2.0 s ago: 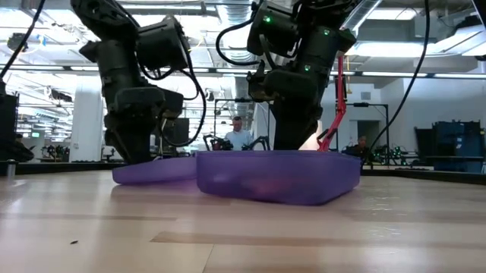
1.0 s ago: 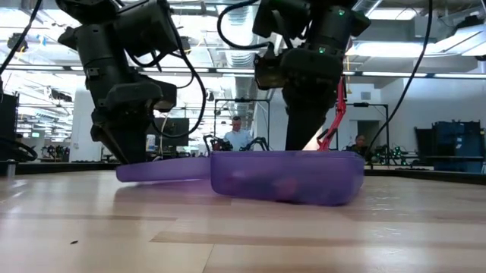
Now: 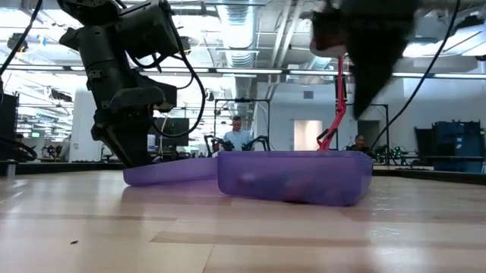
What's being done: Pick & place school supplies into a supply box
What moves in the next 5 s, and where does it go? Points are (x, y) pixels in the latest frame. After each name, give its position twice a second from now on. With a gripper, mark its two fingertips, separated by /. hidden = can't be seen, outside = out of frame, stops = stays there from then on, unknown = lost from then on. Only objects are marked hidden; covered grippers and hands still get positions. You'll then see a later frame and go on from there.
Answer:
purple plastic supply box with hinged lid: (254, 177) (254, 177) (253, 176) (248, 175) (234, 175) (234, 175) (234, 175) (235, 175) (239, 175) (242, 172) (244, 169)
robot's left gripper: (140, 176)/(144, 175) (139, 176)/(143, 175) (138, 176)/(141, 174) (117, 178)/(119, 175) (97, 175)/(98, 173) (100, 157)/(103, 157) (117, 176)/(121, 174) (128, 177)/(126, 177) (138, 173)/(134, 172) (134, 173)/(127, 172) (134, 172)/(127, 170)
robot's right gripper: (351, 116)/(352, 119) (408, 170)/(404, 170) (373, 192)/(372, 190) (355, 189)/(354, 187) (363, 189)/(361, 187) (352, 179)/(351, 178) (345, 178)/(344, 177) (348, 179)/(347, 178) (346, 179)/(345, 177) (342, 178)/(341, 177) (342, 178)/(341, 177)

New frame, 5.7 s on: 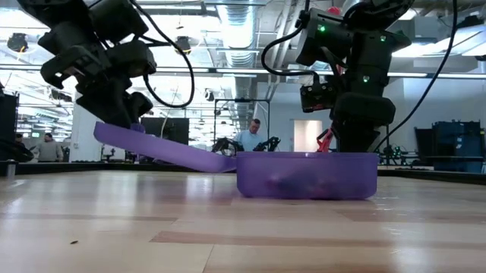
purple plastic supply box with hinged lid: (246, 164) (252, 153) (258, 143) (247, 136) (234, 130) stops
robot's left gripper: (141, 140)/(134, 138) (156, 122)/(150, 119) (184, 94)/(180, 91) (197, 79)/(194, 76) (200, 88)/(198, 85) (207, 100)/(205, 96) (207, 100)/(205, 96) (207, 101)/(205, 98) (207, 102)/(205, 99) (206, 102)/(204, 99) (214, 92)/(211, 88)
robot's right gripper: (341, 178)/(340, 176) (341, 178)/(340, 176) (334, 176)/(333, 175) (318, 170)/(318, 170) (307, 166)/(308, 166) (290, 151)/(293, 153) (275, 143)/(279, 145) (268, 152)/(271, 154) (269, 145)/(272, 148) (313, 128)/(315, 130) (305, 114)/(308, 116)

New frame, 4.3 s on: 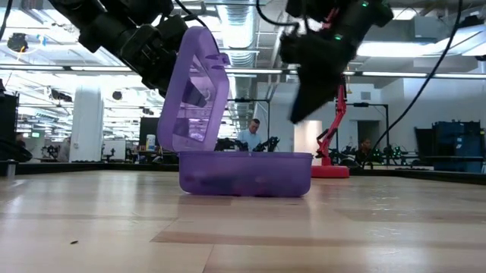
purple plastic supply box with hinged lid: (235, 130) (236, 131) (239, 140) (245, 165) stops
robot's left gripper: (206, 104)/(204, 100) (214, 89)/(212, 85) (230, 107)/(227, 103) (250, 136)/(248, 133) (246, 106)/(244, 100) (201, 38)/(200, 32) outside outside outside (104, 13)/(96, 6) (102, 14)/(94, 7)
robot's right gripper: (288, 120)/(290, 123) (306, 123)/(309, 125) (319, 99)/(322, 102) (326, 90)/(328, 94) (298, 115)/(299, 119) (305, 35)/(305, 43) outside outside outside outside (403, 1)/(392, 14)

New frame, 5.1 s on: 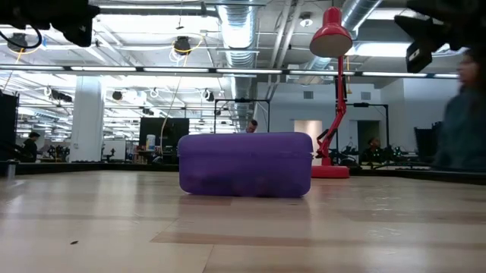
robot's left gripper: (100, 11)/(91, 4) (107, 16)/(98, 9) (110, 22)/(101, 16) (113, 33)/(103, 26) (115, 52)/(107, 47) stops
robot's right gripper: (405, 6)/(394, 18) (407, 9)/(396, 21) (408, 4)/(397, 16) (408, 4)/(397, 16) (406, 31)/(396, 41) (408, 48)/(398, 56) (402, 54)/(391, 62) stops

